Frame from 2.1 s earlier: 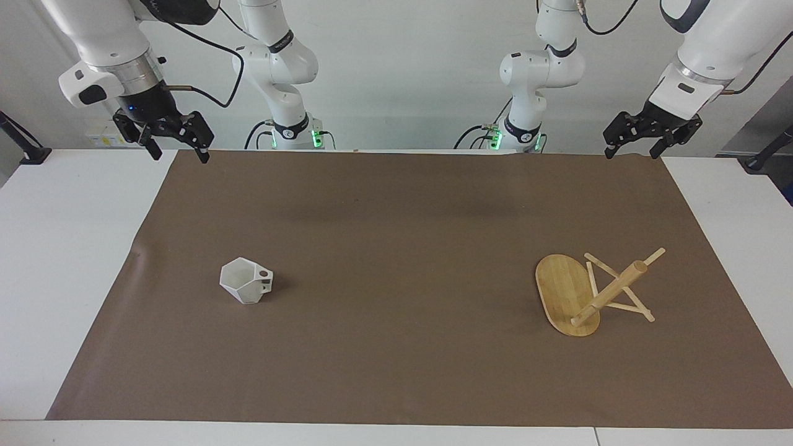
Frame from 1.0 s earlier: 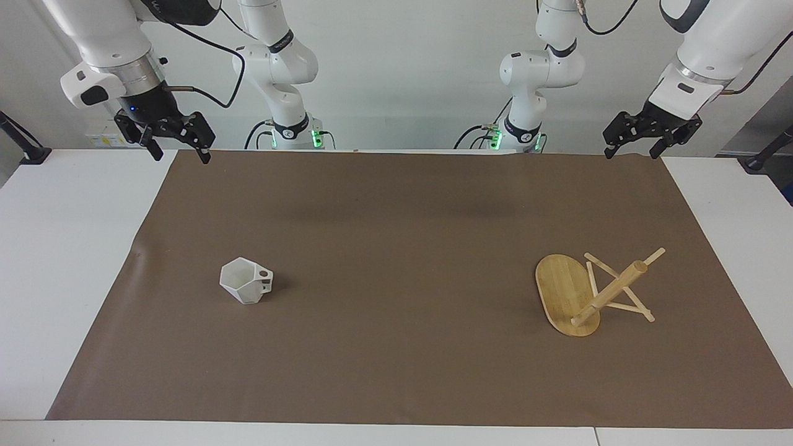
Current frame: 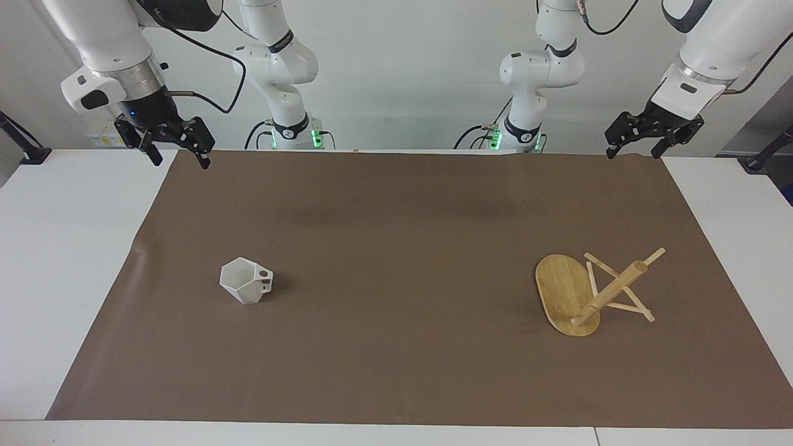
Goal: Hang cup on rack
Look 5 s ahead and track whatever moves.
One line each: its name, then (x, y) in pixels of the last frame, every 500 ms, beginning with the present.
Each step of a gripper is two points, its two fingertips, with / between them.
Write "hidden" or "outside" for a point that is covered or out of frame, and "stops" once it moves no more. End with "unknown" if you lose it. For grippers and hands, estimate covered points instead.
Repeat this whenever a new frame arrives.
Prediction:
robot's right gripper: (161, 167)/(205, 170) (169, 190)/(211, 193) (179, 219)/(219, 221) (187, 257)/(227, 260) (197, 270)/(235, 273) (201, 273)/(239, 274) (206, 280)/(243, 281) (205, 281)/(241, 282) (204, 282)/(239, 283) (214, 285)/(232, 286) (220, 286)/(226, 286)

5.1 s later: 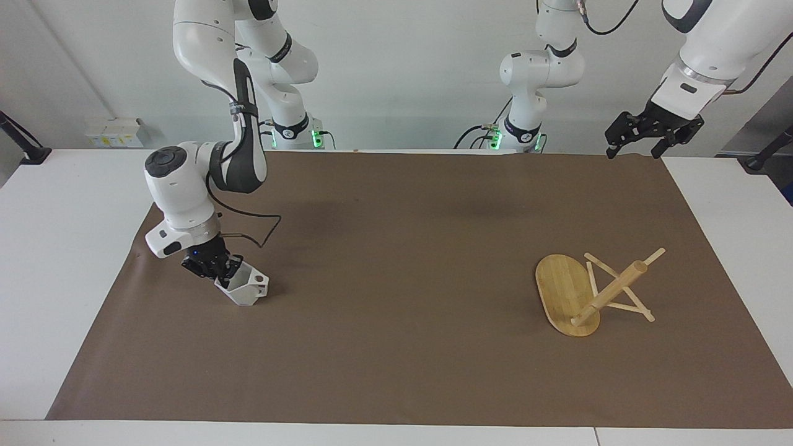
white hexagonal cup: (243, 284) (243, 280) (249, 269) (277, 255) (324, 241) (366, 225) (401, 212) (433, 201) (469, 192) (487, 188) (498, 183)
robot's left gripper: (613, 155)/(655, 154) (613, 155)/(655, 154) (613, 155)/(655, 154) (613, 155)/(655, 154) (613, 155)/(655, 154) (609, 155)/(652, 154) (596, 157)/(635, 153) (566, 166)/(591, 155) (546, 194)/(548, 170) (530, 207)/(524, 175) (524, 218)/(517, 182)
robot's right gripper: (221, 286)/(225, 286) (223, 284)/(225, 284) (222, 273)/(224, 273) (256, 257)/(257, 257) (307, 246)/(308, 246) (346, 232)/(348, 232) (381, 220)/(382, 220) (413, 211)/(415, 210) (449, 203)/(451, 202) (469, 198)/(470, 197) (475, 194)/(476, 194)

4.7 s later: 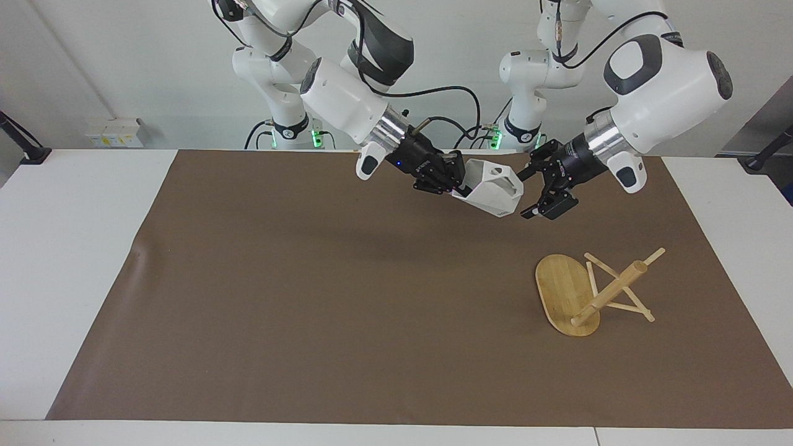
white hexagonal cup: (489, 187) (501, 182) (507, 180) (508, 180) (508, 179) (510, 178) (517, 179) (524, 201) (538, 231) (549, 247) (563, 257)
robot's left gripper: (526, 215)/(520, 180) (522, 216)/(515, 180) (519, 211)/(514, 175) (521, 207)/(516, 171) (523, 205)/(517, 175) (523, 204)/(518, 178) (535, 202)/(528, 175) (546, 223)/(531, 197) (564, 241)/(541, 219) (571, 251)/(546, 232) (582, 257)/(556, 240)
robot's right gripper: (469, 198)/(470, 197) (481, 191)/(482, 190) (483, 190)/(485, 189) (484, 189)/(485, 189) (485, 189)/(486, 188) (485, 188)/(487, 187) (471, 195)/(493, 182) (460, 198)/(490, 181) (440, 214)/(471, 199) (377, 248)/(407, 238) (315, 256)/(352, 251)

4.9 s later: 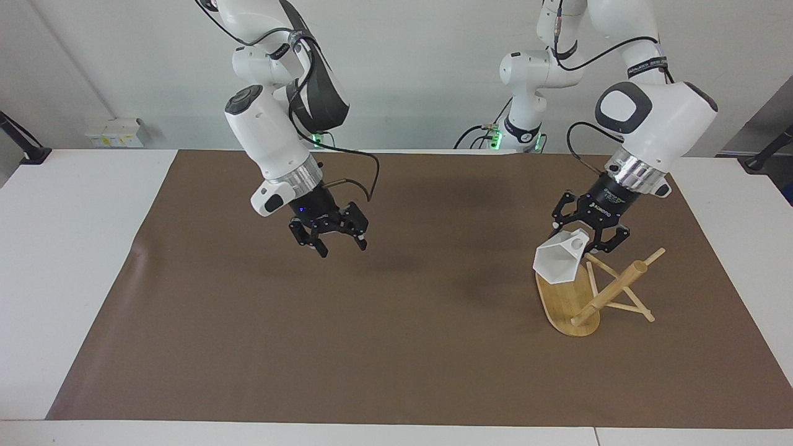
white hexagonal cup: (561, 256) (570, 261) (575, 269) (583, 276) (595, 283) stops
robot's left gripper: (580, 257)/(554, 239) (587, 260)/(559, 244) (588, 265)/(561, 251) (592, 272)/(565, 260) (600, 275)/(573, 265) (598, 276)/(572, 268) (596, 276)/(570, 268) (601, 274)/(565, 262) (605, 265)/(568, 251) (614, 250)/(577, 228) (616, 244)/(586, 213)
robot's right gripper: (329, 254)/(364, 247) (265, 255)/(304, 253) (241, 244)/(280, 244) (222, 230)/(262, 232) (201, 222)/(243, 225) (184, 205)/(227, 210) (173, 197)/(216, 203) (164, 190)/(207, 197) (154, 186)/(197, 193) stops

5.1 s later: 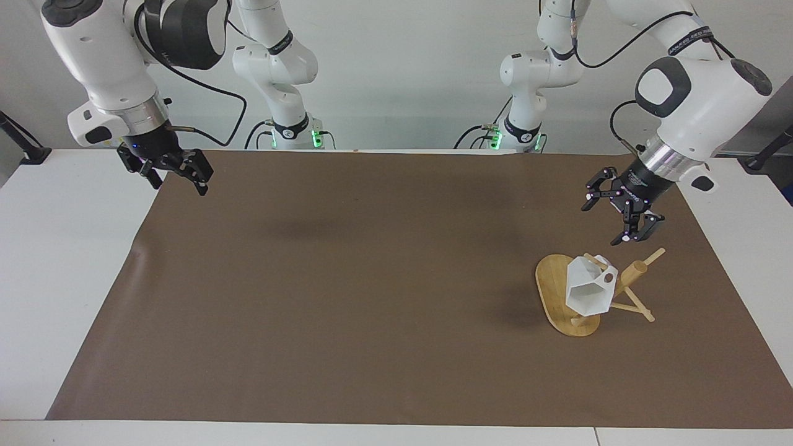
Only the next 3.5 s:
robot's left gripper: (616, 243)/(587, 212) (611, 227)/(599, 198) (605, 215)/(611, 190) (605, 199)/(629, 183) (609, 176)/(649, 173) (610, 159)/(652, 157) stops

